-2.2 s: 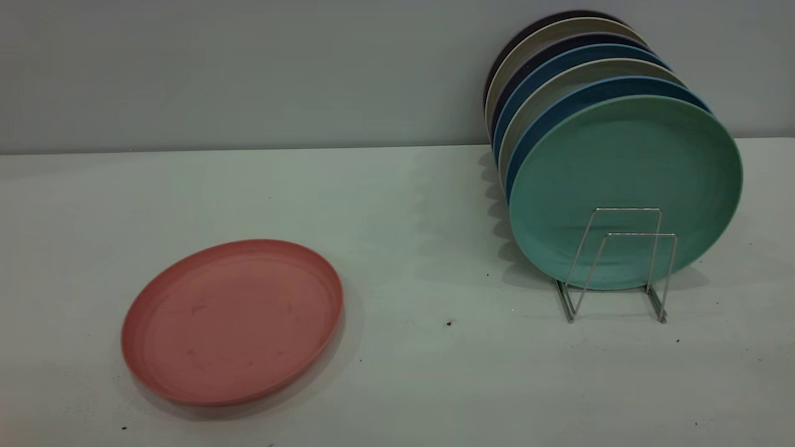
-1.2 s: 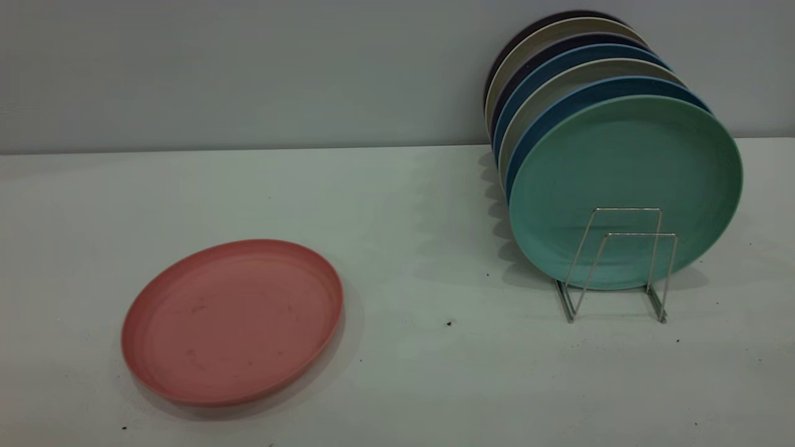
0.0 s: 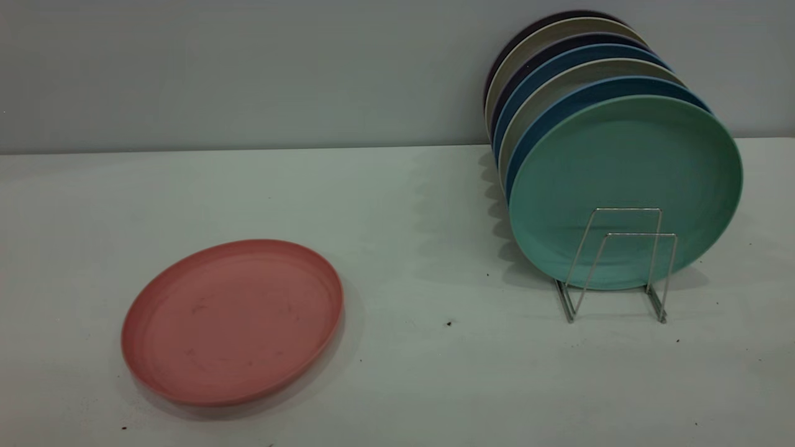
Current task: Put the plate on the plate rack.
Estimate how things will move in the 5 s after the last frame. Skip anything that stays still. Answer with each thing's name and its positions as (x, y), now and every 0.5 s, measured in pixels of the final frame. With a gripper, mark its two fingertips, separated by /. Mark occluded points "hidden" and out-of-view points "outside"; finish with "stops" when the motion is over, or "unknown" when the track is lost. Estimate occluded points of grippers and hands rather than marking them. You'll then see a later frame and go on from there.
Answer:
pink plate: (232, 322) (232, 322) (232, 322) (232, 322) (232, 322) (232, 322) (235, 321) (239, 320) (241, 325) (243, 292) (251, 233)
robot's left gripper: outside outside outside outside (4, 298)/(59, 277) (100, 349)/(144, 322) (125, 354)/(161, 327) (136, 367)/(166, 343) (143, 361)/(144, 360) (138, 299)/(139, 298) (150, 235)/(151, 235)

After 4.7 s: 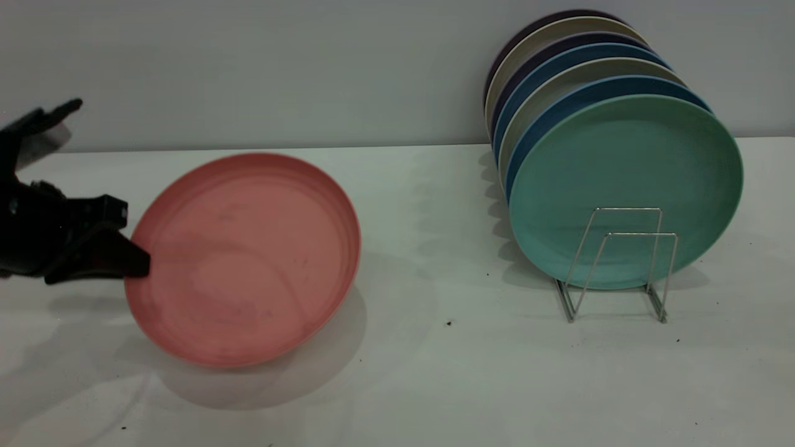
pink plate: (244, 260) (266, 231) (317, 241) (372, 251) (400, 231) (435, 245) (472, 253) (480, 251) (490, 253) (543, 257) (605, 242)
robot's left gripper: (142, 264)/(143, 264) (160, 225)/(160, 225) (215, 233)/(215, 232) (275, 242)/(276, 242) (290, 224)/(291, 224) (327, 237)/(328, 237) (349, 239)/(350, 239) (360, 235)/(362, 235) (341, 213)/(367, 200) (227, 235)/(255, 220) (178, 270)/(214, 258)
robot's right gripper: outside (794, 128)/outside (669, 141)/(691, 156) (622, 199)/(644, 212) (527, 225)/(550, 233) (516, 235)/(538, 242) (517, 235)/(538, 243) (529, 239)/(537, 242) (526, 240)/(534, 243) (584, 253)/(591, 254) (646, 210)/(653, 206)

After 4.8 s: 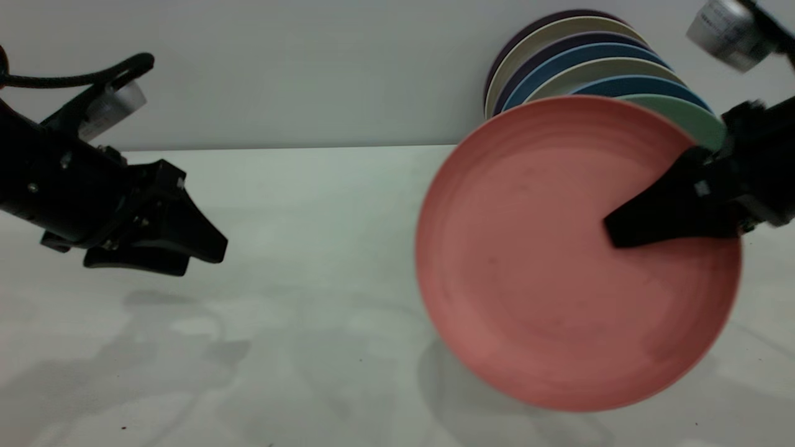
pink plate: (579, 253) (645, 226) (679, 266) (667, 240) (654, 214) (632, 184) (616, 148) (649, 142) (655, 129) (660, 116) (663, 107)
robot's left gripper: (187, 264)/(222, 251) (176, 273)/(212, 262) (174, 276)/(210, 266) (174, 276)/(210, 266) (173, 275)/(209, 266) (173, 276)/(209, 265) (178, 278)/(211, 268) stops
robot's right gripper: (615, 233)/(623, 232) (682, 199)/(689, 191) (714, 230)/(715, 217) (708, 220)/(708, 206) (685, 174)/(686, 160) (654, 152)/(654, 138) (638, 113)/(638, 99) (674, 105)/(673, 93) (660, 89)/(659, 77) (657, 67)/(656, 56) (685, 76)/(683, 65)

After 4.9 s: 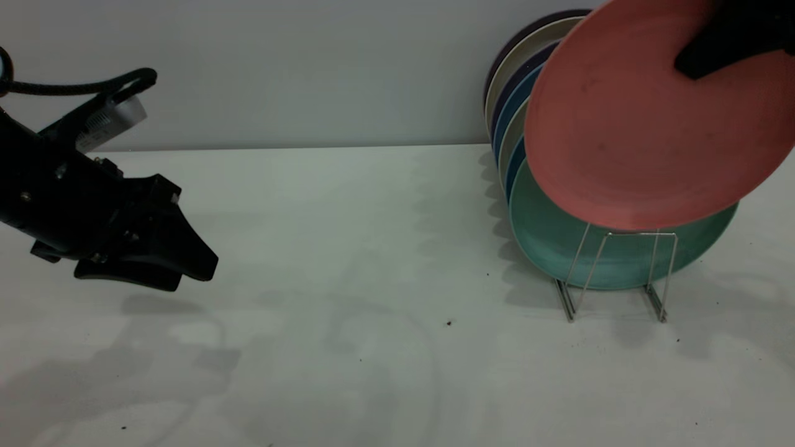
pink plate: (663, 106) (662, 112) (660, 117) (650, 159) (640, 195) (640, 210) (640, 216) stops
robot's left gripper: (180, 279)/(212, 268) (179, 278)/(211, 268) (178, 278)/(210, 268) (178, 278)/(210, 268) (178, 278)/(210, 268) (176, 277)/(209, 267) (115, 283)/(153, 272) outside outside outside outside
robot's right gripper: (685, 69)/(684, 59) (680, 82)/(679, 71) (679, 84)/(678, 73) (675, 90)/(673, 72) (667, 90)/(666, 72) (657, 97)/(660, 89) (677, 113)/(698, 125) outside outside outside outside

